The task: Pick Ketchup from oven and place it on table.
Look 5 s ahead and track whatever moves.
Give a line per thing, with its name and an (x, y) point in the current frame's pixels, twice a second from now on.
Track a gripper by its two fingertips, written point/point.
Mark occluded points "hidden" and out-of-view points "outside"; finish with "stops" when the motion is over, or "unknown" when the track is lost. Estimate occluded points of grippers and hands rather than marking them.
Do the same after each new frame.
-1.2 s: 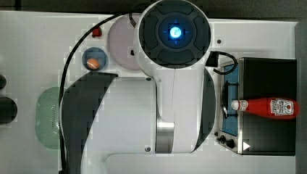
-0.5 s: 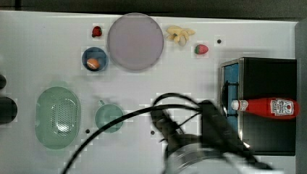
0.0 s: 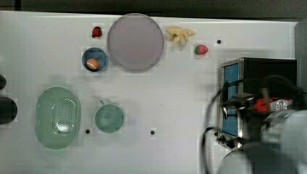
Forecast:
red ketchup bottle: (267, 108) (267, 108) (267, 109) (267, 111) (268, 111) (270, 104) (259, 88) (230, 67) (162, 62) hidden hidden
gripper: (243, 141)/(232, 108) (269, 131)/(266, 100) (280, 125)/(280, 99) (278, 126)/(280, 101) (275, 122)/(278, 100) (276, 119)/(278, 101) (286, 106)/(284, 84) (240, 77)/(228, 52) (152, 73)/(134, 56) (146, 99)/(135, 86) (158, 114)/(150, 103)

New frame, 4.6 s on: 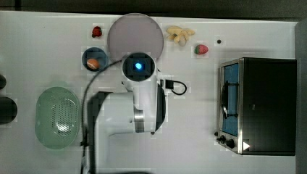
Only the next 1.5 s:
gripper: (148, 101)/(137, 89) (159, 114)/(150, 103) (164, 107)/(153, 91) (161, 92)/(146, 72)

